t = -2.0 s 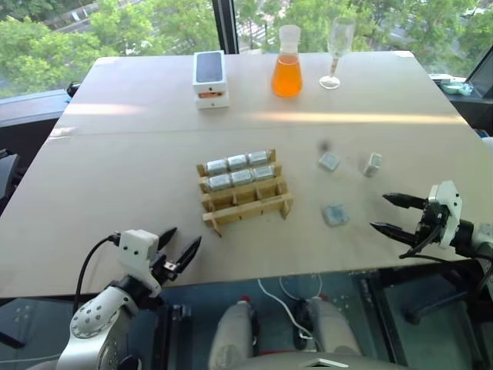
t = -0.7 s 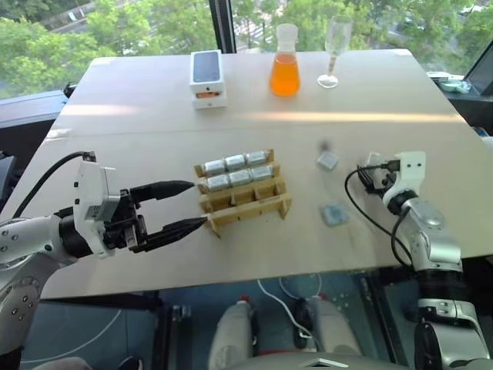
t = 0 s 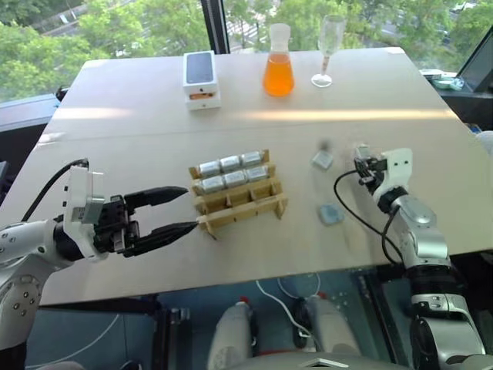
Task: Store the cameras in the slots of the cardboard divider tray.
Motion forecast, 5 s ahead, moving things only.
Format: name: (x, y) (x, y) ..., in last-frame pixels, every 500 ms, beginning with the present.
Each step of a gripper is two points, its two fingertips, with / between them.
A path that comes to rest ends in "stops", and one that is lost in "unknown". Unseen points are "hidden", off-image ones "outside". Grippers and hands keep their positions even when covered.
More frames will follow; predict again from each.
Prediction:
small silver wrapped camera: (362, 156) (254, 153) (215, 193) (215, 206) (217, 207) stops
left gripper: (189, 190)/(199, 223) (166, 221)/(181, 246) (154, 241)/(177, 261) (154, 237)/(178, 257) (160, 234)/(183, 253) (166, 230)/(189, 250) (189, 211)/(205, 234) (203, 197)/(213, 224) (196, 201)/(206, 227) (201, 211)/(206, 243) (206, 217)/(208, 251)
right gripper: (356, 160)/(370, 158) (252, 163)/(258, 147) (220, 201)/(216, 184) (219, 211)/(216, 192) (226, 200)/(219, 172) (233, 189)/(223, 151) (309, 203)/(329, 176) (320, 221)/(351, 207) (313, 220)/(345, 210) (315, 218)/(347, 209) (317, 217)/(346, 207)

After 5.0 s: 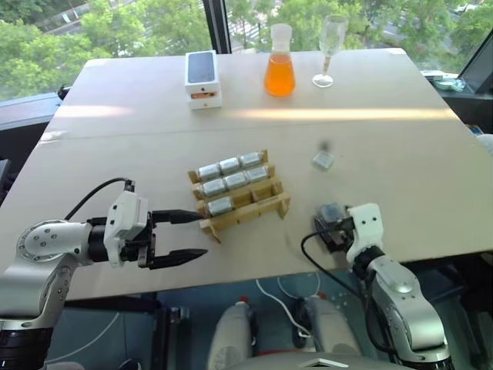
small blue-grey wrapped camera: (332, 214) (333, 211) (279, 180) (265, 190) (263, 190) (262, 187) (251, 184) (251, 192) (252, 193) (236, 200) (238, 199)
left gripper: (206, 217)/(208, 251) (209, 214)/(211, 247) (243, 156)/(253, 177) (258, 170)/(264, 190) (261, 175)/(266, 193) (262, 178)/(266, 189) (249, 173)/(255, 187) (251, 181)/(258, 195) (252, 181)/(258, 196) (234, 188)/(242, 203) (241, 187)/(245, 203)
right gripper: (317, 217)/(346, 207) (321, 216)/(344, 209) (277, 192)/(276, 164) (266, 197)/(253, 173) (266, 199)/(253, 174) (264, 197)/(253, 161) (303, 211)/(306, 171) (328, 240)/(329, 200) (333, 239)/(333, 197) (327, 239)/(327, 196) (324, 238)/(326, 195)

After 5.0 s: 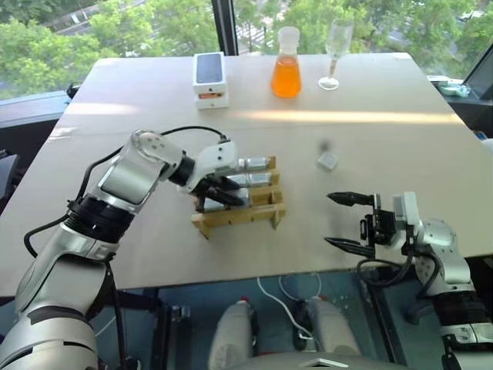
small silver wrapped camera: (327, 160) (325, 160) (324, 160) (324, 160) (319, 157) (289, 163) (277, 166) (275, 171) (268, 184) (266, 186) (265, 188)
left gripper: (241, 187)/(245, 203) (237, 169)/(248, 194) (228, 163)/(247, 193) (228, 167)/(248, 200) (237, 160)/(256, 192) (271, 146)/(280, 173) (275, 153)/(281, 177) (273, 162)/(279, 176) (265, 175)/(273, 191) (265, 175)/(270, 196) (267, 175)/(271, 201)
right gripper: (324, 238)/(326, 195) (321, 197)/(335, 167) (322, 169)/(344, 150) (312, 175)/(333, 156) (314, 167)/(323, 150) (292, 173)/(284, 152) (283, 176)/(272, 152) (295, 193)/(289, 162) (331, 233)/(335, 194) (337, 236)/(339, 196) (336, 235)/(337, 196)

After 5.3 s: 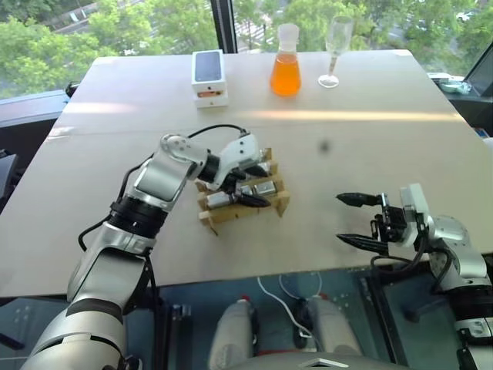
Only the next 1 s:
left gripper: (269, 175)/(271, 204) (214, 191)/(231, 214) (155, 210)/(184, 227)
right gripper: (335, 235)/(336, 197) (341, 224)/(346, 191) (346, 216)/(356, 187)

